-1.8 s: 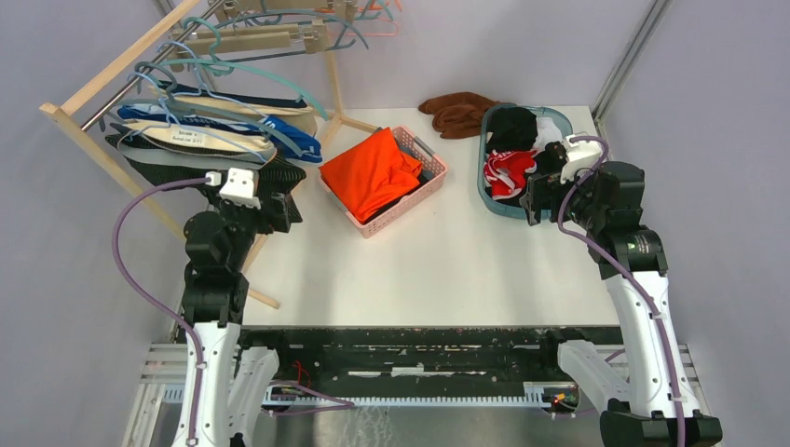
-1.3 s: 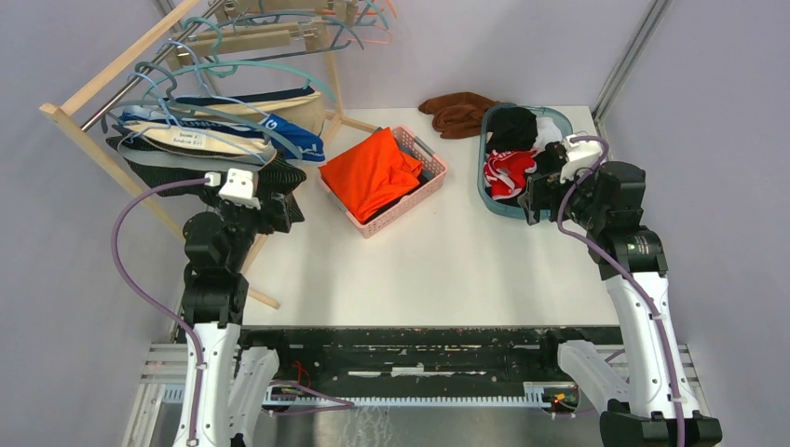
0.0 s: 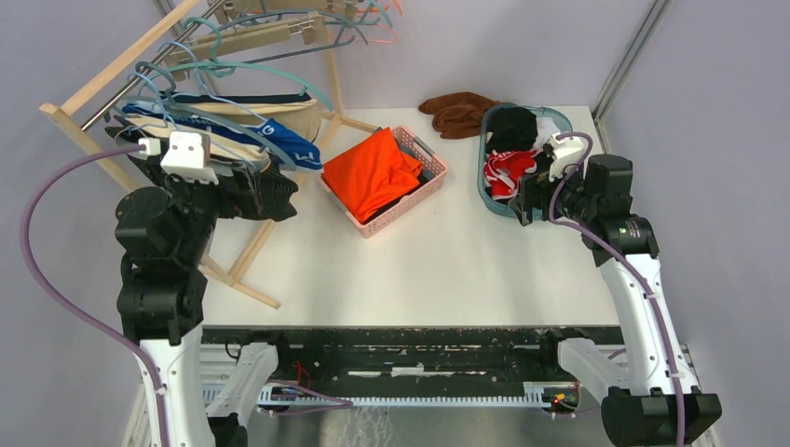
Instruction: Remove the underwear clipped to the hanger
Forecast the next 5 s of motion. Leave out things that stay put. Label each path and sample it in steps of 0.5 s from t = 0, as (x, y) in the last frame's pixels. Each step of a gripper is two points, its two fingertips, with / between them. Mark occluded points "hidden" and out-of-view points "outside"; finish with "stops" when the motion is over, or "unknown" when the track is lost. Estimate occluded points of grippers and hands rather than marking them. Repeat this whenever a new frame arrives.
black pinstriped underwear: (210, 177) (212, 175) (209, 174) (205, 173) (204, 172) (203, 170) (199, 170) (192, 168) (188, 168) (186, 197) (191, 224)
light blue wire hanger: (191, 141) (191, 138) (190, 138) (187, 138) (184, 138) (182, 138) (177, 138) (169, 137) (162, 136) (169, 169) (195, 197)
navy underwear with cream waistband: (204, 144) (207, 143) (209, 146) (210, 149) (210, 151) (211, 151) (214, 151) (213, 149) (212, 150) (214, 156) (221, 165)
bright blue underwear: (237, 133) (237, 136) (243, 139) (246, 142) (243, 144) (241, 146) (240, 151) stops
robot's left gripper: (207, 164)/(257, 167) (204, 143)/(247, 140) (197, 153)/(228, 149) (197, 152)/(224, 149) (187, 159)/(208, 156) (198, 155)/(207, 154) (193, 148)/(193, 148) (181, 154)/(181, 154) (172, 148)/(172, 148) (172, 184)/(172, 184) (196, 229)/(196, 229)
robot's right gripper: (511, 202)/(545, 188) (510, 203)/(543, 188) (508, 204)/(541, 188) (505, 205)/(538, 188) (503, 207)/(536, 189) (501, 208)/(533, 189) (498, 211)/(529, 192) (493, 215)/(523, 194) (490, 219)/(519, 197) stops

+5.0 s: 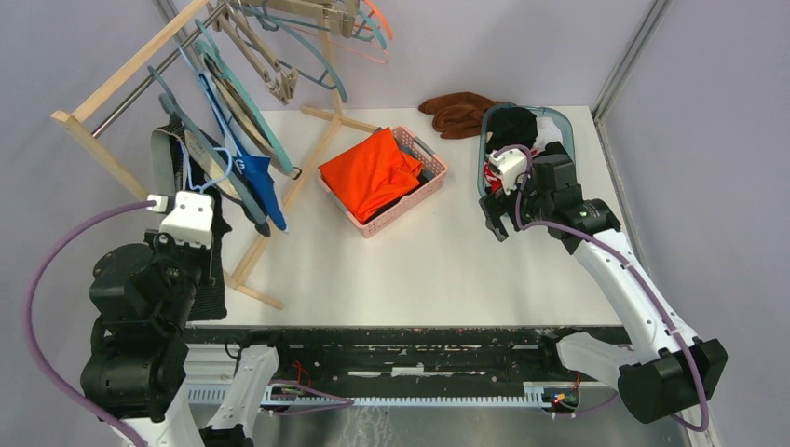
black pinstriped underwear: (191, 225) (198, 222) (194, 225) (191, 240) (225, 285) (233, 280) (240, 273) (246, 266) (251, 262) (285, 244) (319, 230)
light blue wire hanger: (197, 198) (175, 191) (161, 191) (160, 212) (218, 255) (230, 251) (241, 244) (252, 237) (263, 237) (294, 220) (324, 205)
navy underwear with cream waistband: (222, 165) (232, 159) (213, 148) (220, 166) (216, 151) (221, 153) (226, 155) (232, 158) (216, 160) stops
bright blue underwear: (244, 154) (248, 141) (247, 140) (232, 144) (239, 141) (240, 136) stops
robot's left gripper: (199, 233)/(199, 233) (179, 218)/(179, 218) (166, 210)/(166, 210) (164, 237)/(164, 237) (210, 272)/(210, 272) (271, 271)/(271, 271) (266, 262)/(266, 262) (234, 248)/(234, 248) (243, 259)/(243, 259) (290, 253)/(290, 253) (314, 214)/(314, 214)
robot's right gripper: (488, 224)/(516, 201) (487, 225)/(515, 202) (484, 228)/(510, 204) (479, 234)/(504, 208) (479, 234)/(504, 208) (479, 235)/(504, 210) (477, 236)/(502, 212) (477, 237)/(501, 213) (476, 237)/(500, 213) (469, 239)/(491, 213) (452, 238)/(462, 205)

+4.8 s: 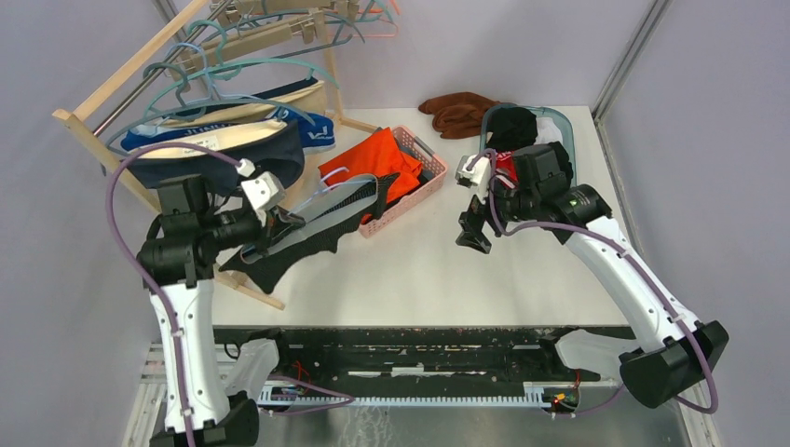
black pinstriped underwear: (309, 232) (341, 226) (367, 222) (381, 230) (384, 239) (387, 243) (391, 245) (417, 244) (448, 248) (445, 265) (441, 259)
light blue wire hanger: (315, 207) (344, 199) (369, 194) (382, 202) (385, 213) (385, 217) (389, 219) (410, 218) (434, 218) (433, 232) (431, 229)
navy underwear with cream waistband: (220, 158) (216, 157) (207, 155) (210, 155) (206, 153) (207, 153) (206, 152) (207, 152) (214, 154) (204, 154) (205, 156)
robot's left gripper: (305, 221)/(305, 221) (327, 209)/(327, 209) (358, 204)/(358, 204) (370, 217)/(370, 217) (374, 232)/(374, 232) (373, 235)/(373, 235) (375, 239)/(375, 239) (377, 222)/(377, 252) (361, 207)/(366, 246) (355, 230)/(356, 258) (360, 247)/(359, 248)
robot's right gripper: (457, 240)/(470, 207) (447, 235)/(456, 202) (453, 229)/(466, 198) (477, 223)/(493, 195) (454, 237)/(458, 212) (460, 233)/(465, 207) (454, 240)/(457, 213) (459, 232)/(459, 232) (504, 243)/(504, 243) stops

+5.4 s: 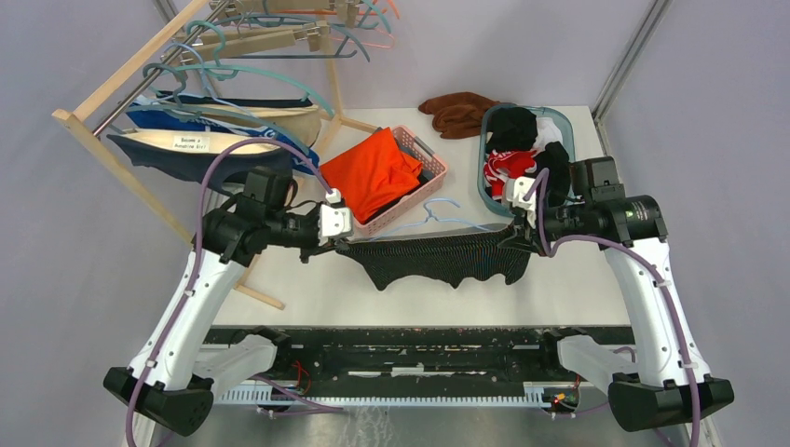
black pinstriped underwear: (437, 258) (437, 259) (436, 253) (437, 253) (438, 256) (441, 256) (444, 253) (463, 251) (512, 249) (493, 247) (478, 248)
light blue wire hanger: (428, 226) (425, 222) (427, 217) (427, 216) (428, 214) (428, 212) (428, 209) (429, 200) (424, 194) (411, 209) (395, 220)
robot's left gripper: (349, 245)/(349, 245) (336, 242)/(336, 242) (325, 234)/(325, 234) (321, 237)/(321, 237) (319, 239)/(319, 239) (321, 241)/(321, 241) (328, 247)/(328, 247) (331, 247)/(333, 254) (324, 231)/(332, 258) (336, 196)/(349, 232) (368, 208)/(372, 238)
robot's right gripper: (498, 241)/(498, 241) (495, 239)/(495, 239) (493, 237)/(493, 237) (493, 237)/(493, 237) (494, 235)/(494, 235) (494, 235)/(494, 235) (495, 232)/(495, 232) (497, 220)/(497, 220) (498, 210)/(498, 210) (477, 220)/(477, 220) (460, 221)/(460, 221)

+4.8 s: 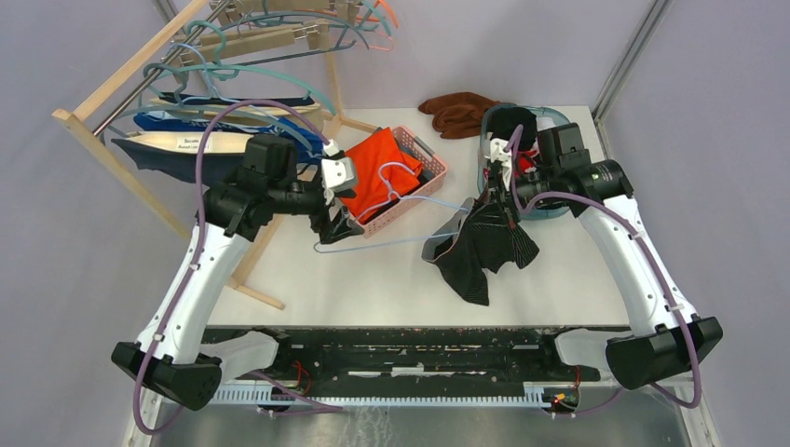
black pinstriped underwear: (479, 247) (476, 249) (467, 250) (463, 251) (465, 247) (476, 240) (498, 224) (509, 189) (535, 156) (542, 170) (540, 187)
light blue wire hanger: (396, 219) (391, 223) (377, 222) (371, 222) (367, 218) (362, 213) (355, 203) (357, 203) (358, 205) stops
robot's left gripper: (357, 197)/(365, 231) (370, 224)/(372, 236) (358, 227)/(358, 227) (354, 225)/(354, 225) (349, 223)/(349, 223) (339, 218)/(339, 218) (327, 209)/(327, 209) (332, 210)/(332, 210) (334, 211)/(334, 211) stops
robot's right gripper: (464, 219)/(464, 219) (459, 223)/(459, 223) (462, 228)/(463, 213) (467, 231)/(470, 212) (483, 224)/(483, 224) (494, 208)/(494, 208) (510, 185)/(510, 185) (527, 151)/(527, 151) (567, 95)/(567, 95) (549, 142)/(549, 142) (528, 188)/(530, 187)

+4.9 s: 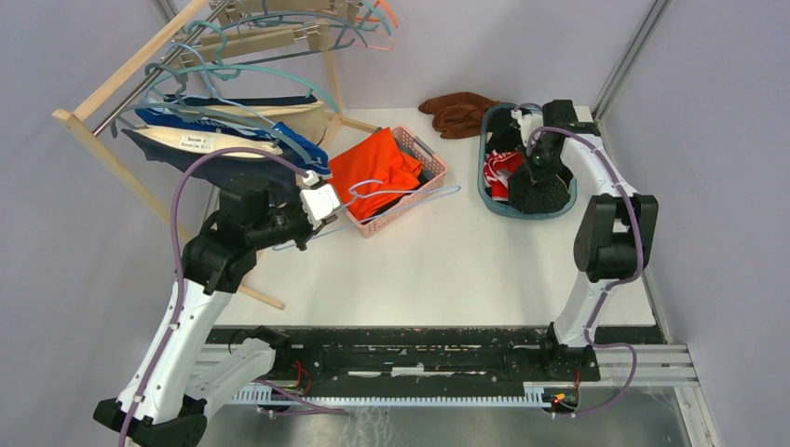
light blue wire hanger: (362, 210) (361, 210) (356, 208) (351, 202) (358, 168) (327, 161) (260, 155) (211, 143) (202, 167) (230, 153) (268, 126)
navy underwear with cream waistband: (210, 157) (207, 157) (207, 155) (211, 154) (212, 149) (212, 148) (215, 159) (217, 160) (211, 157) (199, 162) (235, 161)
bright blue underwear: (236, 133) (235, 133) (236, 133) (233, 133) (234, 132) (235, 133) (235, 133) (236, 133) (236, 133) (224, 128) (253, 126)
beige underwear with dark waistband: (253, 117) (252, 117) (251, 118) (252, 119) (253, 119) (253, 119) (253, 119) (252, 119) (253, 119) (242, 103) (253, 101)
robot's left gripper: (337, 216)/(337, 216) (336, 216)/(336, 216) (335, 216)/(335, 216) (330, 215)/(330, 215) (340, 187)/(340, 187) (305, 184)/(305, 184) (235, 196)/(235, 196) (196, 183)/(196, 183) (180, 226)/(180, 226) (211, 182)/(211, 182) (250, 154)/(250, 154)
robot's right gripper: (531, 183)/(532, 183) (519, 187)/(537, 182) (511, 166)/(540, 150) (459, 211)/(472, 178) (453, 210)/(467, 174) (447, 208)/(461, 171) (439, 210)/(452, 175) (422, 200)/(438, 169) (413, 202)/(429, 174) stops

